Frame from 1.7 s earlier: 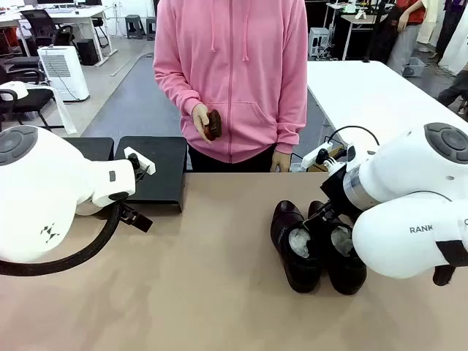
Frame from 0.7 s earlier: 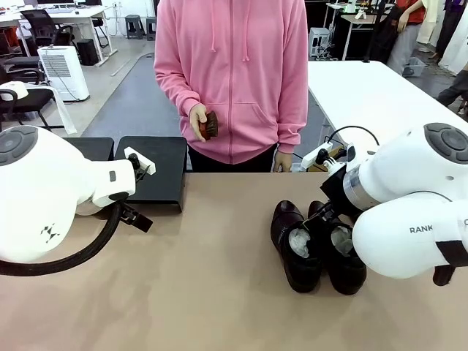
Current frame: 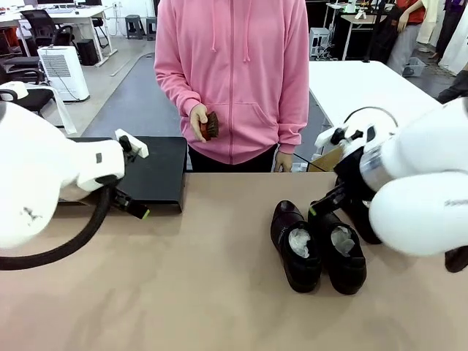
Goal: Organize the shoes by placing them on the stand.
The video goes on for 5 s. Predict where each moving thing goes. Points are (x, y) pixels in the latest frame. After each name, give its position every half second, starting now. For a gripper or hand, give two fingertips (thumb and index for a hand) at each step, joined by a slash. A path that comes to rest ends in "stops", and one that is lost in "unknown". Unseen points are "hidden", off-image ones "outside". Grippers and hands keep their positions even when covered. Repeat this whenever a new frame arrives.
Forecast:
black leather shoe: (365, 208) (365, 208) (365, 208) (365, 208) (317, 158) (277, 125) (241, 103) (238, 102) (243, 99) (248, 95) (253, 92)
brown wooden shoe brush: (209, 126) (210, 126) (206, 125) (193, 123) (194, 123) (194, 122) (192, 120) (212, 92) (234, 81) (236, 83) (234, 86)
hand on the left: (205, 122)/(205, 142) (206, 123)/(206, 143) (201, 122)/(201, 142) (187, 118)/(185, 137) (189, 120)/(189, 140) (190, 118)/(191, 138) (189, 115)/(192, 135) (215, 78)/(207, 97) (242, 69)/(230, 85) (241, 72)/(232, 90) (233, 78)/(229, 97)
hand on the right: (276, 171)/(284, 175) (285, 167)/(293, 170) (306, 174)/(318, 174) (344, 199)/(370, 192) (304, 146)/(319, 150) (277, 116)/(276, 129) (258, 101)/(238, 120) (257, 92)/(244, 115) (263, 90)/(252, 111) (267, 88)/(256, 109) (269, 86)/(260, 106)
robot's left gripper: (144, 213)/(118, 196) (93, 174)/(68, 165) (87, 171)/(63, 165) stops
robot's right gripper: (340, 190)/(314, 207) (405, 168)/(384, 179) (447, 165)/(429, 173) (445, 166)/(426, 175) (445, 166)/(426, 175) (442, 159)/(417, 167) (397, 186)/(359, 195) (371, 211)/(334, 220) (363, 214)/(338, 220) (358, 220)/(332, 225) (333, 244)/(306, 244)

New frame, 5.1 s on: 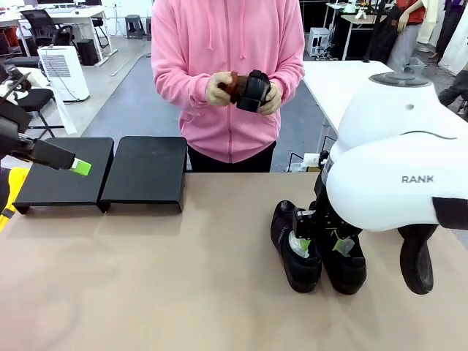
black leather shoe: (296, 247) (296, 247) (296, 247) (296, 247) (292, 245) (277, 233) (241, 247) (205, 260) (197, 272) stops
black leather shoe: (254, 91) (260, 85) (257, 94) (254, 102) (252, 109) (252, 112) (253, 111) (254, 110) (257, 99) (265, 91) (276, 88)
brown wooden shoe brush: (234, 87) (245, 78) (237, 78) (236, 84) (241, 97) (234, 100) (231, 104) (229, 107) (241, 87) (249, 78) (254, 75)
hand on the left: (232, 79)/(229, 99) (245, 67)/(240, 85) (239, 68)/(241, 80) (239, 74)/(246, 84) (244, 84)/(255, 99) (238, 88)/(246, 107) (236, 93)/(241, 112) (233, 98)/(236, 117) (242, 78)/(238, 95) (253, 67)/(245, 83) (261, 63)/(251, 79)
hand on the right: (270, 86)/(260, 106) (278, 84)/(266, 103) (271, 85)/(263, 98) (264, 85)/(259, 98) (258, 87)/(256, 105) (260, 89)/(257, 110) (262, 89)/(259, 109) (264, 88)/(261, 109) (273, 85)/(265, 110) (283, 88)/(267, 110) (288, 91)/(265, 106)
robot's right gripper: (331, 246)/(304, 245) (327, 248)/(301, 246) (321, 247)/(296, 245) (316, 252)/(299, 251) (312, 254)/(310, 254) (295, 238)/(293, 238) (236, 269)/(235, 269) (210, 273)/(208, 273) (212, 283)/(204, 282) (224, 275)/(195, 270) (235, 273)/(193, 268)

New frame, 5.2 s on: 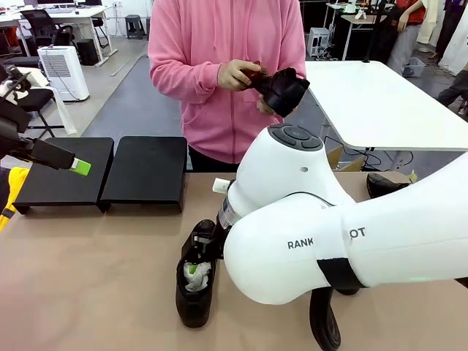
black leather shoe: (197, 274) (197, 274) (197, 274) (197, 274) (197, 274) (197, 274) (197, 274) (197, 274) (197, 274) (198, 274) (180, 262)
black leather shoe: (282, 90) (292, 88) (296, 83) (305, 81) (297, 82) (285, 88) (291, 90) (288, 90) (294, 88) (298, 84) (299, 80)
brown wooden shoe brush: (253, 76) (254, 78) (254, 83) (251, 85) (256, 86) (263, 79) (264, 84) (273, 72) (273, 72) (268, 77) (262, 79)
hand on the left: (260, 69)/(250, 83) (257, 67)/(258, 77) (258, 72)/(258, 86) (254, 73)/(256, 88) (260, 75)/(264, 83) (265, 72)/(278, 63) (266, 80)/(279, 70) (275, 70)/(288, 58) (273, 73)/(286, 57) (268, 79)/(280, 65) (264, 82)/(274, 75)
hand on the right: (284, 89)/(260, 99) (290, 89)/(269, 92) (298, 91)/(269, 89) (314, 104)/(278, 96) (308, 101)/(278, 103) (309, 94)/(286, 113) (315, 96)/(292, 114) (306, 102)/(282, 114) (304, 105)/(278, 109) (302, 102)/(277, 100) (305, 100)/(280, 94)
robot's left gripper: (86, 170)/(61, 163) (86, 170)/(61, 163) (138, 180)/(108, 168) (190, 265)/(148, 251) (219, 285)/(176, 274) (233, 275)/(189, 264) (250, 271)/(207, 268) (249, 278)/(207, 276) (245, 283)/(207, 281) (227, 287)/(210, 285) (215, 284)/(214, 283)
robot's right gripper: (234, 274)/(193, 268) (235, 274)/(193, 269) (304, 247)/(262, 233) (390, 213)/(348, 186) (407, 220)/(363, 193) stops

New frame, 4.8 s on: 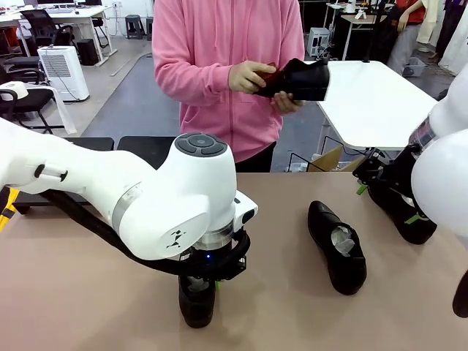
black leather shoe: (200, 275) (150, 242) (99, 208) (47, 172) (38, 158) (42, 158) (47, 156) (45, 157) (40, 161) stops
black leather shoe: (295, 80) (303, 79) (312, 77) (315, 79) (315, 85) (304, 91) (307, 89) (292, 101) (279, 111) (286, 112) (335, 167)
brown wooden shoe brush: (263, 78) (261, 82) (259, 86) (260, 86) (258, 90) (283, 78) (263, 93) (227, 106) (197, 115) (210, 113) (211, 118)
hand on the left: (265, 84)/(275, 70) (263, 80)/(272, 82) (262, 76)/(268, 94) (263, 75)/(268, 93) (263, 77)/(257, 93) (286, 72)/(297, 65) (267, 82)/(269, 93) (230, 95)/(229, 112) (198, 105)/(196, 124) (211, 104)/(211, 122) (212, 110)/(210, 128)
hand on the right: (302, 101)/(276, 95) (309, 99)/(285, 92) (316, 97)/(294, 89) (319, 99)/(297, 94) (337, 104)/(303, 109) (334, 94)/(305, 114) (330, 109)/(293, 112) (303, 101)/(286, 109) (276, 88)/(281, 105) (282, 91)/(289, 102) (325, 147)/(344, 149)
robot's left gripper: (219, 285)/(214, 284) (205, 284)/(204, 284) (119, 228)/(117, 228) (49, 174)/(47, 174) (42, 166)/(40, 166) (45, 169)/(44, 168) (52, 173)/(51, 172) (47, 159)/(45, 159) (46, 167)/(44, 167) (44, 166)/(42, 166) (51, 169)/(36, 167)

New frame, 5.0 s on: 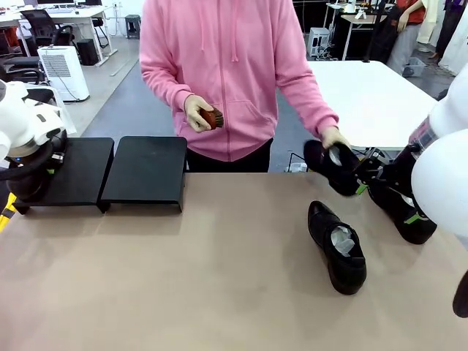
black leather shoe: (335, 167) (357, 203) (363, 211) (363, 211) (363, 211) (363, 211) (363, 211) (363, 211) (363, 211) hidden hidden
black leather shoe: (404, 208) (404, 208) (404, 208) (404, 208) (404, 208) (404, 208) (404, 208) (401, 205) (368, 154) (291, 105) (248, 92)
brown wooden shoe brush: (211, 118) (214, 120) (215, 120) (210, 122) (210, 126) (212, 126) (212, 124) (211, 122) (216, 123) (209, 125) (204, 105)
hand on the left: (212, 110)/(210, 128) (216, 112)/(212, 130) (216, 112)/(213, 131) (211, 113)/(208, 132) (211, 117)/(210, 136) (212, 117)/(212, 137) (213, 116)/(211, 135) (212, 115)/(207, 134) (217, 115)/(214, 135) (209, 116)/(208, 136) (203, 98)/(201, 116)
hand on the right: (325, 147)/(344, 149) (350, 180)/(368, 177) (357, 188)/(374, 183) (318, 165)/(329, 162) (277, 162)/(283, 166) (297, 157)/(303, 160) (345, 167)/(357, 169) (380, 177)/(396, 181) (348, 135)/(357, 152) (291, 103)/(281, 123) (265, 94)/(246, 113)
robot's left gripper: (51, 169)/(36, 167) (58, 161)/(24, 155) (60, 164)/(23, 158) (61, 164)/(25, 158) (107, 182)/(72, 176) (77, 191)/(41, 189) stops
robot's right gripper: (406, 218)/(362, 190) (406, 218)/(362, 190) (406, 218)/(362, 190) (406, 218)/(362, 190) (406, 218)/(362, 190) (406, 218)/(362, 190) (406, 228)/(357, 206) (419, 250)/(357, 235) (419, 252)/(358, 238) (372, 245)/(324, 238) (352, 244)/(310, 241)

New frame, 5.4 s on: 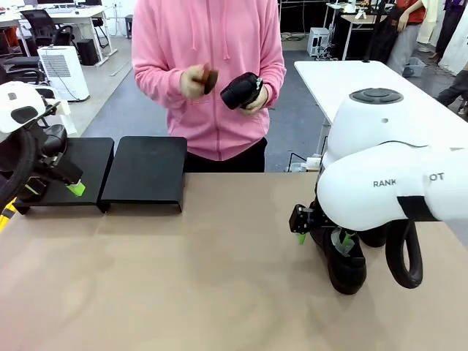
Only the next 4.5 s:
black leather shoe: (338, 248) (338, 248) (338, 248) (338, 247) (339, 241) (312, 232) (261, 248) (238, 259) (234, 261) (232, 262)
black leather shoe: (242, 91) (249, 88) (252, 86) (258, 86) (264, 85) (261, 89) (255, 88) (256, 92) (260, 102) hidden
brown wooden shoe brush: (208, 79) (242, 69) (250, 67) (246, 70) (244, 73) (250, 72) (246, 75) (241, 82) (241, 91) hidden
hand on the left: (205, 72)/(203, 89) (242, 71)/(251, 57) (251, 68)/(262, 56) (246, 69)/(257, 56) (243, 71)/(253, 57) (251, 72)/(261, 58) (247, 69)/(247, 73) (240, 74)/(239, 87) (237, 86)/(247, 93) outside
hand on the right: (263, 88)/(245, 109) (270, 83)/(256, 103) (273, 83)/(258, 102) (278, 87)/(258, 102) (282, 90)/(258, 103) (278, 92)/(256, 106) (274, 91)/(259, 105) (273, 88)/(263, 102) (273, 87)/(267, 99) outside
robot's right gripper: (341, 241)/(301, 239) (333, 250)/(295, 249) (330, 252)/(303, 253) (323, 252)/(314, 252) (327, 247)/(326, 247) (307, 225)/(305, 225) (236, 257)/(235, 257) (221, 265)/(219, 265) (218, 260)/(206, 259) (227, 247)/(192, 241)

